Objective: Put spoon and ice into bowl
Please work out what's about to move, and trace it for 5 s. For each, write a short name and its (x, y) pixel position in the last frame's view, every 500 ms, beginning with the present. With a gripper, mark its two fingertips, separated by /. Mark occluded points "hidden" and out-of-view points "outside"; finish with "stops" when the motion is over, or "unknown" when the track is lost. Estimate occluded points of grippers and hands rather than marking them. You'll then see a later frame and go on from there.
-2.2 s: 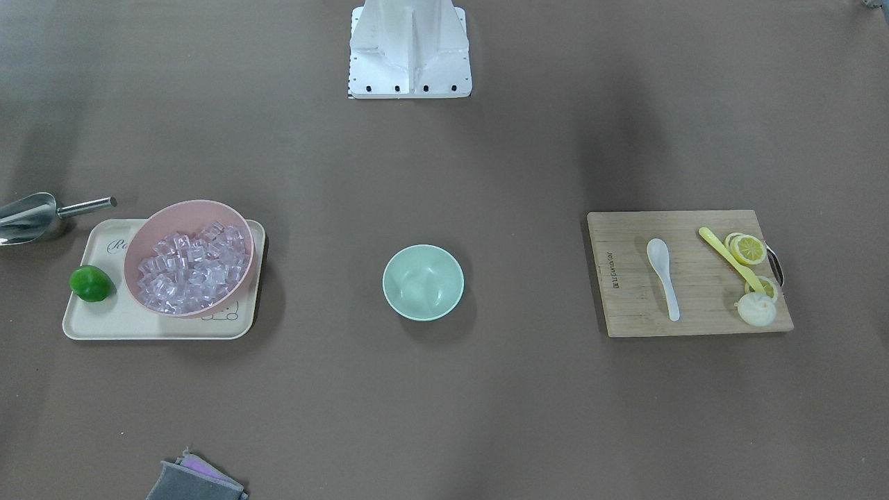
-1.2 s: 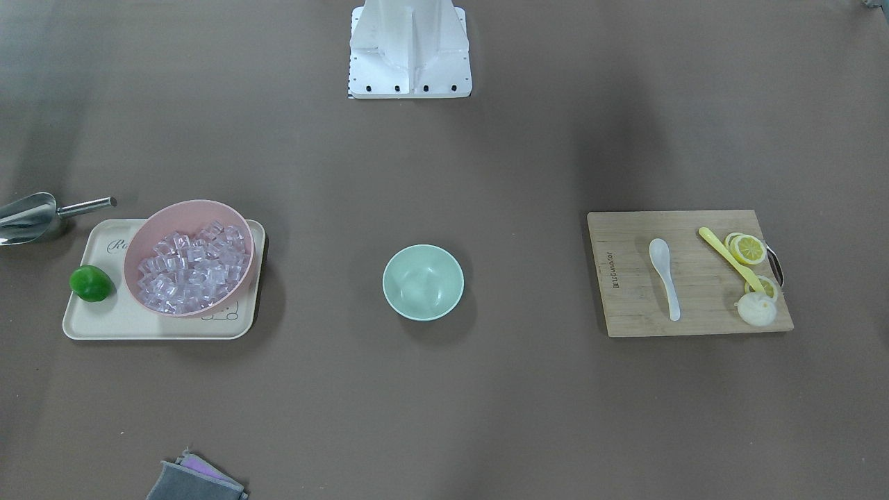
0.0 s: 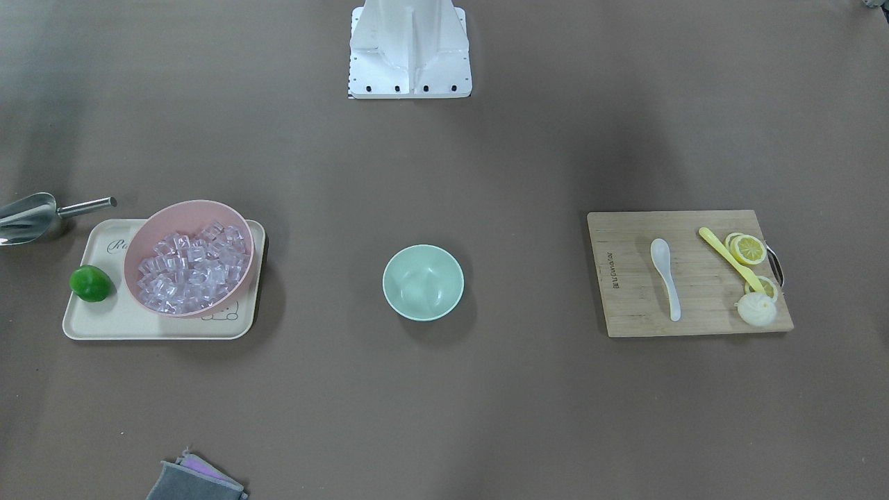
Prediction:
robot's left gripper: outside outside (858, 230)/(801, 209) (771, 258)/(719, 248) (733, 274)/(684, 273) (693, 279)/(662, 281) (683, 288)/(661, 289) (680, 292)/(660, 293) (679, 293)/(662, 294) (676, 294)/(664, 295) (668, 293)/(660, 294)
robot's right gripper: outside outside (33, 201)/outside (156, 229)/(95, 235) (198, 237)/(136, 237) stops

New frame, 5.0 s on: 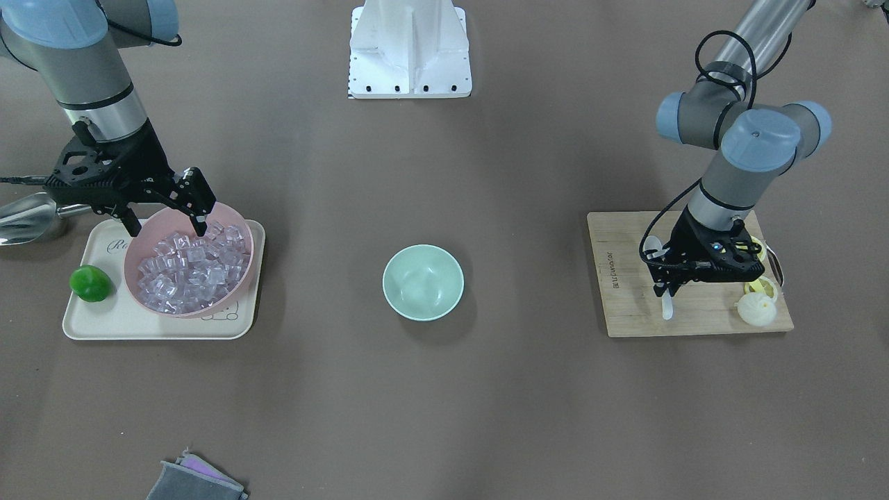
white ceramic spoon: (658, 274) (619, 271) (530, 275) (466, 281) (447, 287) (435, 292) stops
robot's left gripper: (666, 293)/(658, 293) (637, 291)/(629, 293) (540, 291)/(532, 292) (476, 299)/(468, 301) (463, 292)/(450, 295) (467, 262)/(423, 264) (594, 248)/(542, 242) (648, 248)/(596, 240) stops
robot's right gripper: (202, 235)/(140, 235) (202, 237)/(141, 236) (210, 240)/(150, 238) (217, 242)/(159, 240) (224, 241)/(165, 240) (227, 243)/(168, 241) (221, 257)/(167, 251) (214, 263)/(165, 258) (208, 260)/(184, 259) stops

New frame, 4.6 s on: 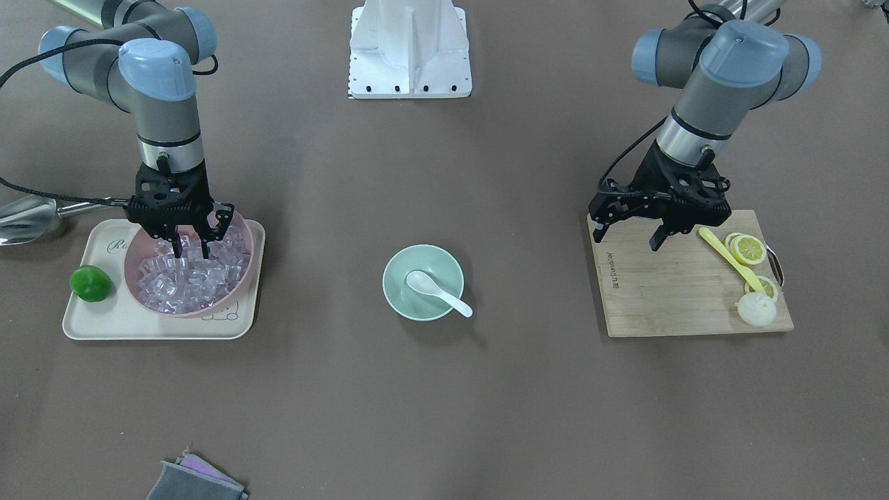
clear ice cube: (195, 253) (195, 253) (197, 249) (200, 246) (253, 248) (305, 250) (360, 252) (406, 256) (409, 267) (413, 277) (415, 286)
robot's left gripper: (649, 248)/(597, 240) (649, 248)/(597, 240) (648, 248)/(596, 240) (674, 251)/(619, 242) (816, 257)/(749, 243) outside outside outside outside outside outside
robot's right gripper: (205, 258)/(179, 258) (206, 258)/(185, 257) (201, 257)/(185, 257) (209, 252)/(193, 252) (245, 250)/(229, 251) (307, 253)/(291, 254) (372, 255)/(357, 256) (418, 263)/(404, 262) (430, 264)/(415, 263) (446, 260)/(399, 257) (409, 267)/(354, 263)

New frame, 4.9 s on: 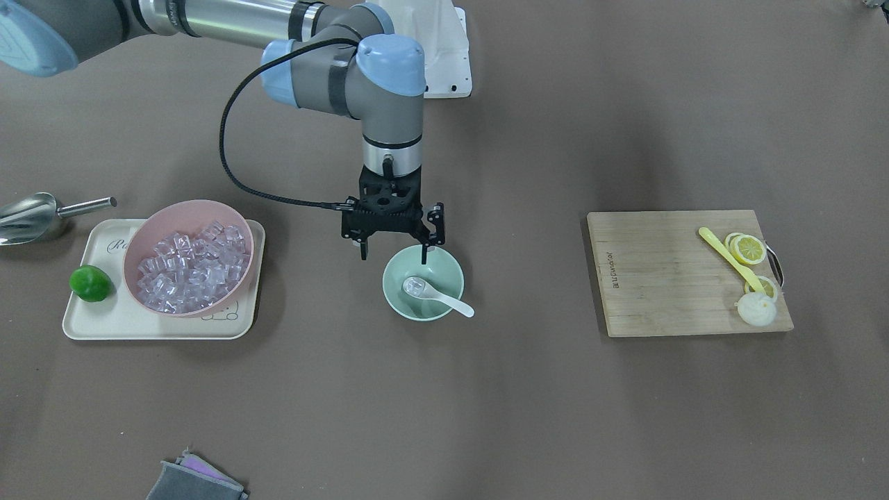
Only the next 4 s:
robot's right gripper: (422, 264)/(368, 261) (301, 273)/(238, 276) (60, 258)/outside outside outside outside stops

